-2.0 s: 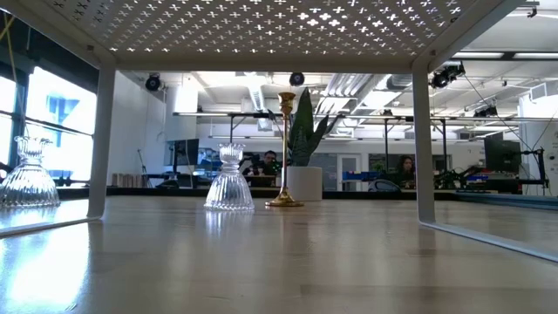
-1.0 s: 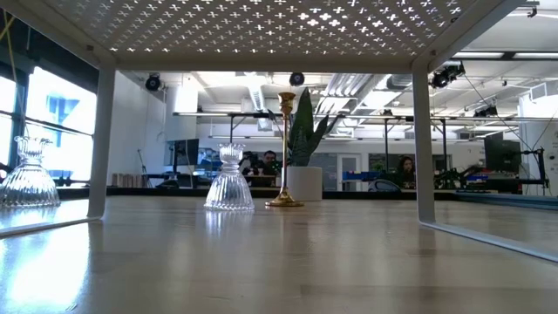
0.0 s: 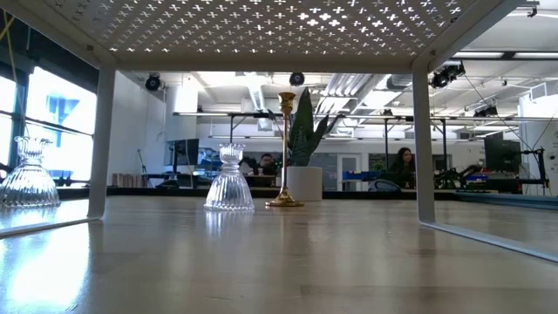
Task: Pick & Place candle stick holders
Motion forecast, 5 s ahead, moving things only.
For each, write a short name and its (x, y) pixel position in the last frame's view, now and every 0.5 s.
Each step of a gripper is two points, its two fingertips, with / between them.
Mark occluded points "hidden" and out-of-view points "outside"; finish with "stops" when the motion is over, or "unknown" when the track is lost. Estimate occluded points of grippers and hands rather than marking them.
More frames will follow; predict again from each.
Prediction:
ribbed glass candle holder: (29, 174) (29, 174) (29, 174) (29, 174) (35, 175) (46, 175) (57, 175) stops
black robot gripper: outside (9, 47)/(17, 49) (22, 101)/(28, 101) (26, 109)/(39, 109) (27, 118)/(41, 118) (26, 127)/(39, 128) (26, 136)/(37, 138) (53, 125)/(61, 125) (65, 122)/(72, 122) (60, 135)/(67, 135) (64, 135)/(71, 135)

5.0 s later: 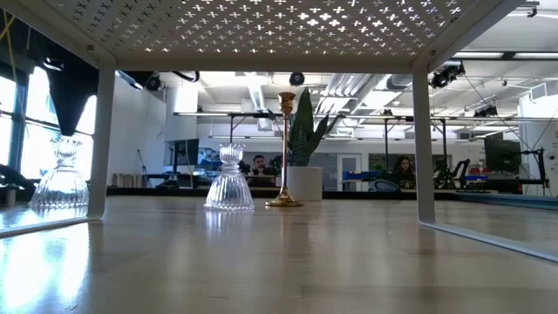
ribbed glass candle holder: (62, 175) (53, 176) (65, 156) (77, 135) (102, 106) (148, 67) hidden hidden hidden hidden hidden
black robot gripper: (64, 135)/(71, 135) (51, 153)/(58, 153) (64, 133)/(70, 133) (77, 113)/(83, 114) (98, 85)/(104, 86) (131, 45)/(138, 47) outside outside outside outside outside

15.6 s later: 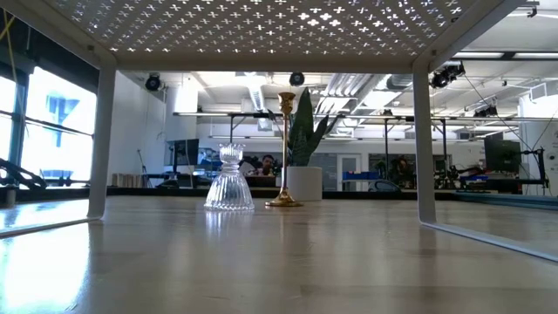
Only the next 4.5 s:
brass candlestick holder: hidden hidden hidden hidden hidden hidden hidden hidden (98, 69) (147, 78)

